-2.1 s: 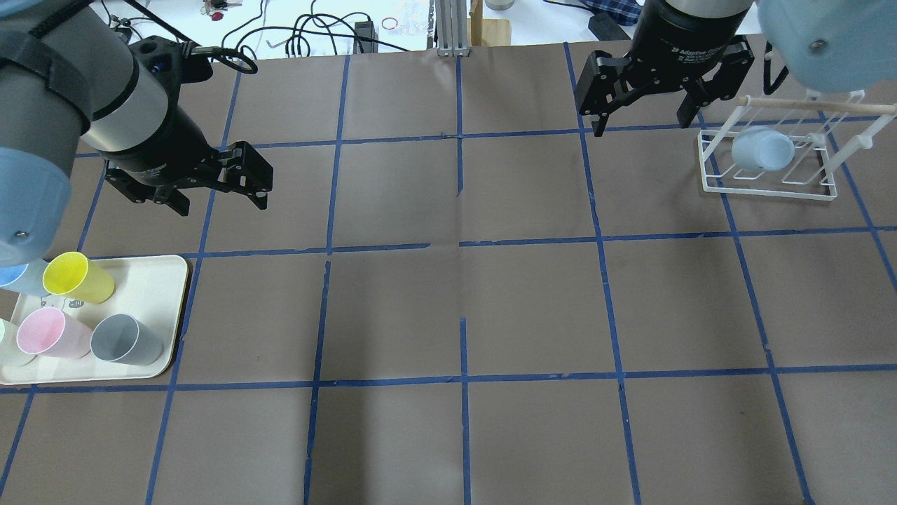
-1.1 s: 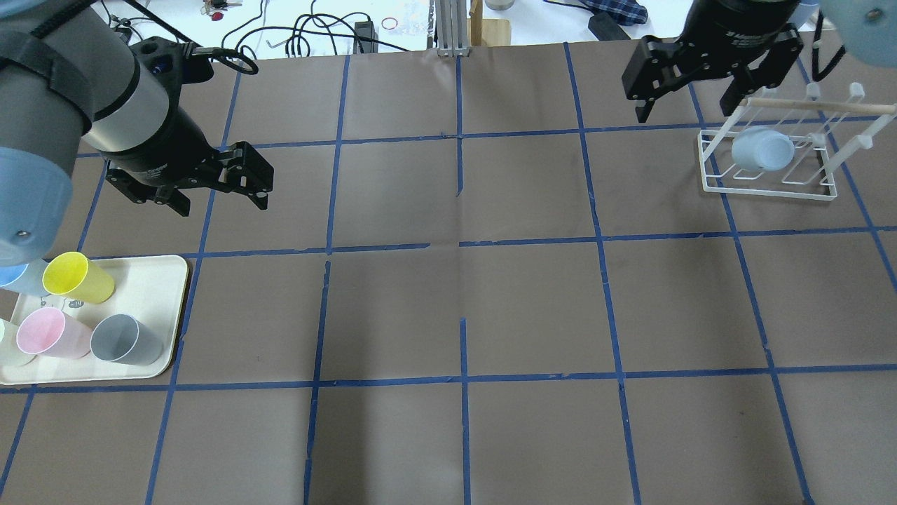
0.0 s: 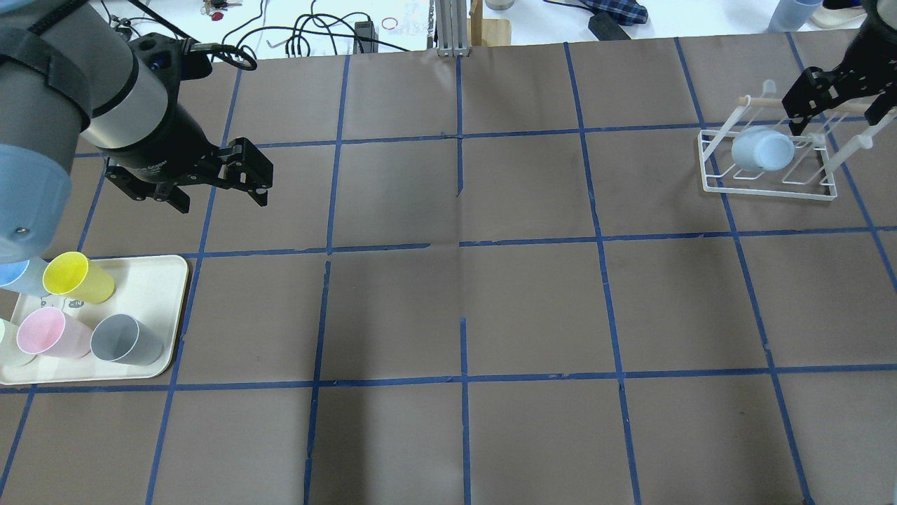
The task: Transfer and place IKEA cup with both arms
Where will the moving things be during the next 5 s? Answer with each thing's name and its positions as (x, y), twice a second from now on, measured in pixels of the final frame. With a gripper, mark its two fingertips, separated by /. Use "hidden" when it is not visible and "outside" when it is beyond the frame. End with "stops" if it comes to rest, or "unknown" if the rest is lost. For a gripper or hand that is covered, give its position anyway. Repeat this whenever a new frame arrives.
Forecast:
light blue cup: (762, 150) (762, 150) (762, 150) (762, 150) (765, 149) (767, 146) (782, 128) (797, 121) (782, 134) (715, 169) (695, 181)
robot's left gripper: (192, 206)/(262, 199) (191, 206)/(262, 199) (192, 207)/(262, 200) (191, 206)/(262, 200) (188, 200)/(259, 194) (190, 203)/(262, 197) (192, 202)/(263, 194) (245, 200)/(310, 185) (323, 189)/(371, 150) (353, 161)/(370, 92) (383, 150)/(377, 73)
robot's right gripper: (795, 127)/(865, 118) (759, 144)/(822, 134) (746, 155)/(805, 145) (743, 160)/(801, 150) (743, 159)/(799, 150) (751, 157)/(790, 151) (765, 138)/(807, 130) (804, 117)/(855, 107) (771, 149)/(820, 143) (707, 169)/(748, 179) (695, 162)/(722, 199)

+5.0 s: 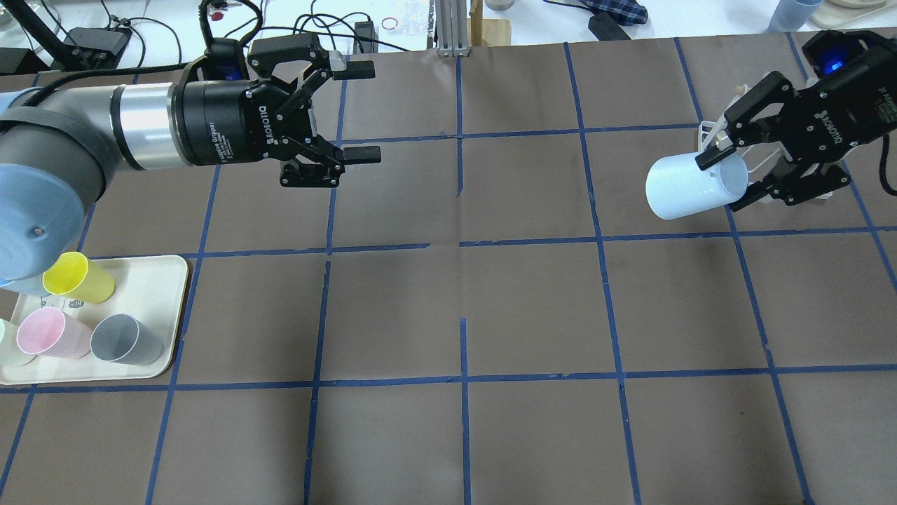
light blue cup: (697, 184) (677, 157) (676, 140) (658, 114) (603, 109) (543, 102) (523, 97) (505, 108) (496, 106) (450, 124) (389, 151)
robot's left gripper: (382, 151)/(377, 74) (395, 145)/(387, 74) (417, 130)/(404, 63) (440, 136)/(427, 73) (458, 130)/(442, 65) (482, 122)/(461, 56) (494, 113)/(467, 47) (512, 99)/(497, 60) (504, 78)/(503, 76) (453, 103)/(453, 101) (406, 141)/(407, 139)
robot's right gripper: (698, 165)/(726, 200) (689, 123)/(704, 176) (691, 96)/(701, 153) (676, 68)/(681, 125) (624, 63)/(628, 120) (562, 55)/(565, 113) (539, 50)/(541, 110) (529, 49)/(531, 114) (543, 12)/(544, 104) (552, 30)/(571, 123) (596, 129)/(650, 183)

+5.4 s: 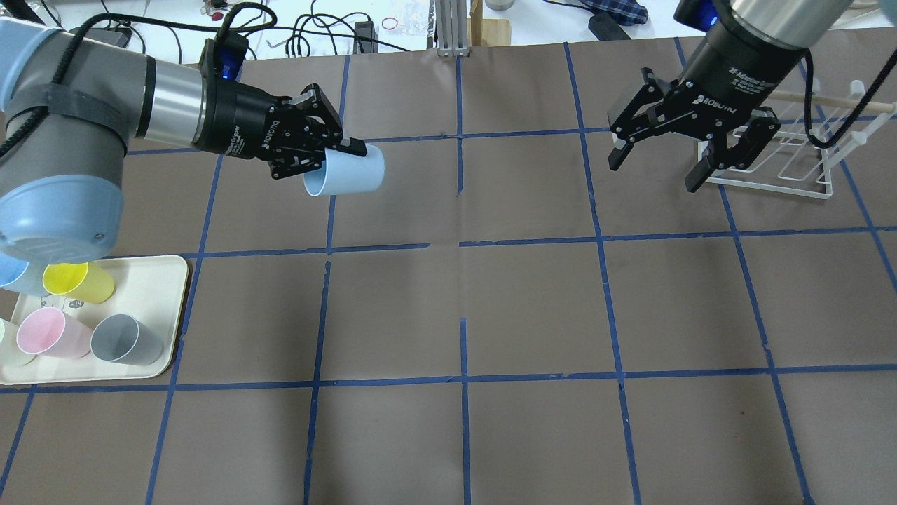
light blue cup: (345, 170) (242, 207) (140, 245) (111, 259) (117, 260) (115, 270) (128, 278) stops
robot's left gripper: (363, 152)/(364, 151) (274, 202)/(275, 201) (166, 241)/(168, 240) (137, 257)/(139, 257) (143, 257)/(144, 257) (138, 268)/(140, 268) (144, 275)/(146, 275) (128, 272)/(157, 272) (99, 227)/(154, 225) (132, 168)/(199, 167) (192, 170)/(261, 170)
robot's right gripper: (615, 164)/(684, 184) (620, 148)/(694, 148) (621, 119)/(693, 116) (596, 124)/(669, 117) stops

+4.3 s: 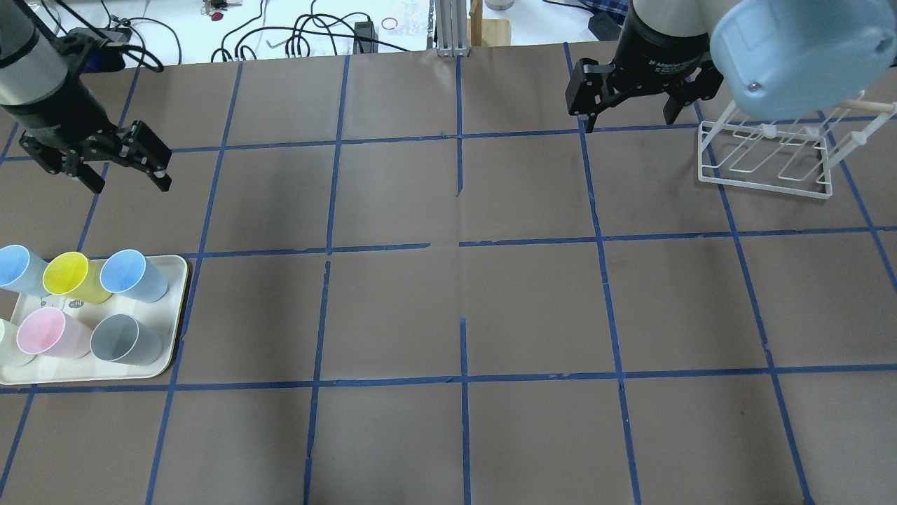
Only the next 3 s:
robot's left gripper: (104, 188)/(166, 186) (169, 166)/(237, 164) (206, 181)/(277, 185) (204, 192)/(275, 196) stops

